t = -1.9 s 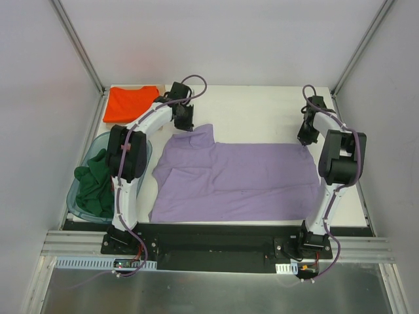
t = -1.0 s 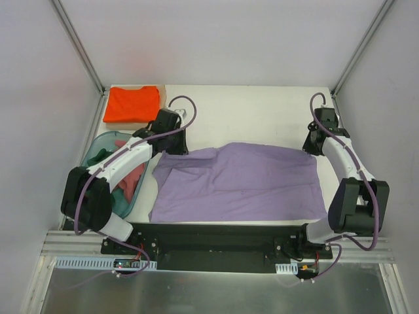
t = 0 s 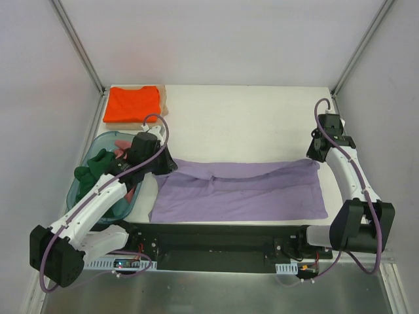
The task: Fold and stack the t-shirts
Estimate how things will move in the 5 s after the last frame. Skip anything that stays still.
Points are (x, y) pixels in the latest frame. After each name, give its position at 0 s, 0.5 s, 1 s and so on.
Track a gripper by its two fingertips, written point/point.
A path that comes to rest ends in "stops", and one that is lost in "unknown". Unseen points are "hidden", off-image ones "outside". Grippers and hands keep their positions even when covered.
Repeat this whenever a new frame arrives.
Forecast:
purple t-shirt: (238, 191) (238, 192) (237, 192) (237, 192) (237, 192) (237, 190) (237, 184) (239, 172) (231, 175) (231, 174) (233, 159)
robot's left gripper: (177, 166)/(177, 166) (174, 183)/(174, 183) (164, 189)/(183, 186) (182, 193)/(201, 192) (175, 199)/(195, 197) (178, 192)/(199, 189) (192, 166)/(211, 159) (231, 115)/(243, 106) (217, 107)/(230, 98) (225, 161)/(243, 158) (226, 145)/(243, 140)
robot's right gripper: (315, 158)/(315, 158) (314, 166)/(316, 167) (302, 164)/(325, 173) (275, 170)/(296, 175) (316, 176)/(336, 189) (264, 173)/(284, 178) (257, 182)/(275, 187) (216, 206)/(233, 204) (225, 203)/(244, 198) (232, 209)/(251, 206) (235, 194)/(254, 194)

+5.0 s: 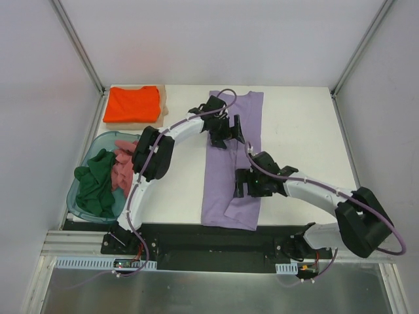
purple t-shirt: (233, 160) (230, 147) (230, 147) (230, 148) (230, 148) (230, 148) (230, 148) (229, 148) (228, 149) stops
robot's left gripper: (226, 147)/(244, 142) (219, 139)/(236, 135) (206, 190)/(223, 186) (206, 192)/(223, 187) (204, 192)/(221, 187) (203, 192)/(221, 187) (203, 192)/(220, 187) (202, 192)/(219, 187) (200, 193)/(218, 189) (199, 194)/(216, 190) (194, 192)/(212, 189)
robot's right gripper: (235, 196)/(254, 195) (229, 191)/(248, 184) (227, 209)/(239, 202) (229, 204)/(238, 198) (232, 208)/(241, 202) (235, 206)/(241, 202) (243, 202)/(243, 202) (251, 209)/(252, 208) (236, 211)/(246, 205) (223, 205)/(231, 200) (217, 209)/(228, 201)

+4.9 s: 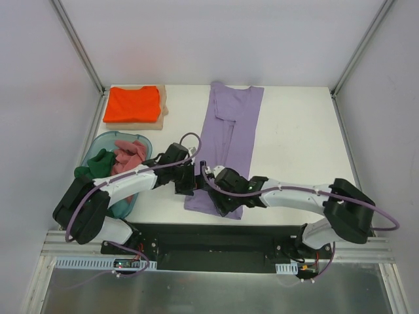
purple t-shirt: (226, 150) (226, 150) (226, 151) (225, 155) (223, 165) (222, 167) (223, 159) (224, 154) stops
robot's left gripper: (195, 193)/(213, 190) (179, 202)/(198, 198) (187, 204)/(195, 202) (188, 209)/(188, 209) (183, 207)/(183, 207) (179, 198)/(179, 198) (192, 167)/(192, 167) (199, 146)/(199, 146) (203, 146)/(203, 146) (193, 146)/(208, 142) (181, 162)/(200, 157)
robot's right gripper: (218, 211)/(228, 203) (226, 218)/(235, 204) (228, 221)/(233, 211) (230, 217)/(230, 217) (220, 232)/(220, 232) (217, 224)/(217, 224) (233, 188)/(233, 188) (238, 167)/(238, 166) (240, 165)/(240, 165) (241, 158)/(247, 152) (239, 167)/(258, 157)

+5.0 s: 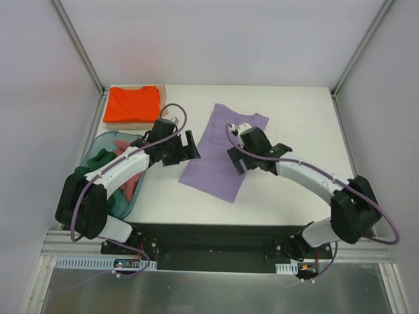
purple t-shirt: (224, 153) (224, 153) (226, 152) (226, 154) (219, 165) (211, 171) (207, 169) (209, 168) (213, 165) stops
robot's left gripper: (181, 161)/(200, 156) (176, 183)/(194, 177) (187, 181)/(190, 180) (188, 181)/(189, 181) (179, 175)/(179, 174) (165, 171)/(165, 171) (175, 153)/(176, 152) (197, 134)/(198, 134) (212, 134)/(220, 131) (206, 137)/(225, 132) (201, 159)/(220, 155)
robot's right gripper: (239, 167)/(258, 156) (216, 203)/(229, 189) (221, 211)/(232, 196) (228, 204)/(231, 200) (213, 214)/(213, 214) (198, 222)/(198, 222) (217, 191)/(218, 191) (238, 172)/(238, 172) (246, 174)/(257, 172) (231, 174)/(248, 169) (223, 179)/(241, 176)

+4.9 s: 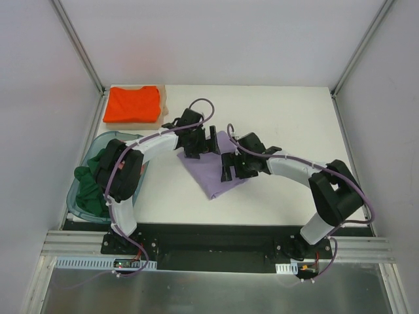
purple t-shirt: (214, 165) (215, 168) (215, 172) (216, 175) (220, 174) (219, 168) (197, 142) (175, 118) (161, 104) (150, 91) (147, 90)
robot's left gripper: (202, 157)/(221, 153) (204, 181)/(223, 176) (195, 179)/(216, 174) (179, 181)/(198, 174) (192, 176)/(202, 173) (201, 168)/(201, 168) (190, 134)/(191, 134) (163, 99)/(163, 99) (148, 77)/(148, 78) (144, 75)/(145, 75) (142, 73)/(142, 73)
robot's right gripper: (222, 180)/(240, 177) (229, 161)/(246, 157) (252, 151)/(274, 150) (267, 172)/(288, 174) (268, 173)/(289, 175) (272, 174)/(293, 176) (274, 173)/(295, 176) stops

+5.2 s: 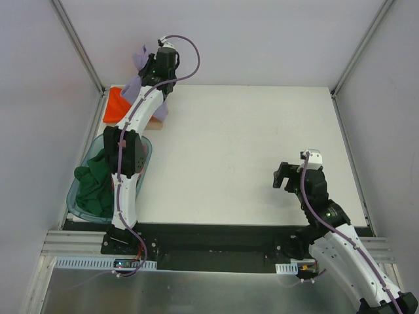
purple t-shirt: (146, 89) (143, 88) (138, 91) (133, 94) (132, 95) (130, 97) (129, 98) (129, 98) (129, 102) stops
robot's left gripper: (141, 72)/(141, 72) (139, 69)/(139, 69) (129, 74)/(130, 74) (120, 82)/(121, 82) (117, 88)/(118, 88) (102, 84)/(122, 88) (113, 90)/(135, 92) (140, 100)/(159, 97) (149, 117)/(166, 112) (152, 120)/(168, 115) (166, 99)/(187, 98)

